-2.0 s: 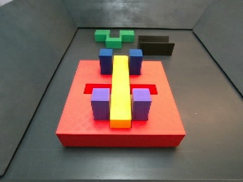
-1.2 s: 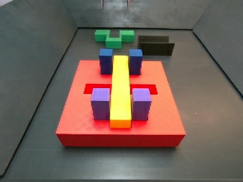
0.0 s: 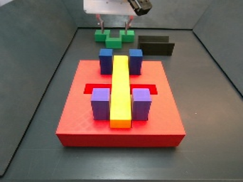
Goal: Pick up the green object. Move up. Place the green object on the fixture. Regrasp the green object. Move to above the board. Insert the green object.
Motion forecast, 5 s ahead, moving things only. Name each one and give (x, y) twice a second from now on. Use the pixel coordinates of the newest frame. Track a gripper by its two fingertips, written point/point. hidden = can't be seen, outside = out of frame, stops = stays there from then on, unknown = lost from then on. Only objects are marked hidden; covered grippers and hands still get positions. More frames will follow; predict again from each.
green arch-shaped block: (114, 38) (114, 38) (114, 38) (114, 38) (112, 37) (110, 37) (109, 34) (107, 24) (110, 20) (110, 10) (111, 7)
gripper: (125, 32)/(103, 32) (124, 37)/(102, 35) (123, 40)/(102, 39) (122, 43)/(101, 41) (116, 41)/(107, 40) (114, 41)/(105, 40) (113, 41)/(104, 40) (112, 29)/(102, 28) (114, 23)/(104, 22) (115, 10)/(104, 10) (114, 1)/(103, 2)

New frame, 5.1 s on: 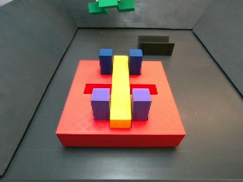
green arch-shaped block: (111, 6) (118, 7) (130, 9) (138, 11) (147, 14) (153, 17) (157, 23) (160, 27) (163, 30) (164, 32) (164, 33)
gripper: (114, 0)/(103, 1) outside/(111, 0) outside (144, 2)/(132, 3) (154, 4)/(141, 6) (161, 7)/(149, 7) (166, 15)/(154, 15) (170, 22)/(158, 21) (172, 27)/(161, 27) (174, 27)/(162, 27) (172, 28)/(161, 28)

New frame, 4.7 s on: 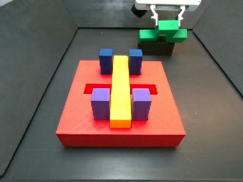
green arch-shaped block: (164, 33) (164, 33) (163, 34) (162, 35) (162, 36) (161, 38) stops
gripper: (173, 26)/(161, 26) (172, 30)/(160, 30) (171, 30)/(160, 30) (171, 30)/(160, 30) (175, 31)/(154, 31) (180, 22)/(155, 21) (184, 14)/(159, 14) (185, 17)/(160, 14) (186, 19)/(161, 16) (186, 20)/(161, 17) (184, 19)/(158, 18)

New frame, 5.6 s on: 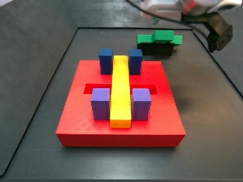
gripper: (181, 21)/(155, 21) (177, 25)/(151, 26) (176, 29)/(151, 30) (179, 32)/(154, 32) (179, 33)/(154, 34) (177, 35)/(153, 36) (175, 36)/(151, 36) (173, 38)/(150, 37) (167, 37)/(157, 37) (168, 37)/(157, 37) (166, 35)/(156, 34)

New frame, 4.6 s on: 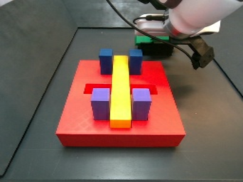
green arch-shaped block: (158, 40) (159, 37) (164, 10) hidden hidden hidden (117, 0) (124, 0) (127, 0) (131, 9) (136, 26)
gripper: (167, 37)/(156, 37) (167, 35)/(156, 34) (173, 9)/(161, 9) outside outside outside outside outside outside outside outside/(123, 0)

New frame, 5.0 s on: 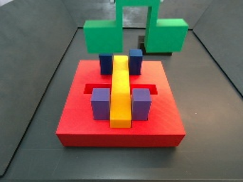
green arch-shaped block: (136, 26) (135, 36) (131, 46) (125, 51) (122, 52) (121, 55) (121, 58) (124, 59) (124, 60) (126, 60) (121, 61)
gripper: outside/(123, 0) (146, 14)/(123, 15) (142, 29)/(121, 29) (136, 33)/(114, 34) (134, 36)/(112, 36) (131, 39)/(111, 39) (131, 45)/(111, 45) (134, 43)/(114, 43) (135, 45)/(115, 45) (136, 46)/(116, 45) (131, 46)/(111, 46)

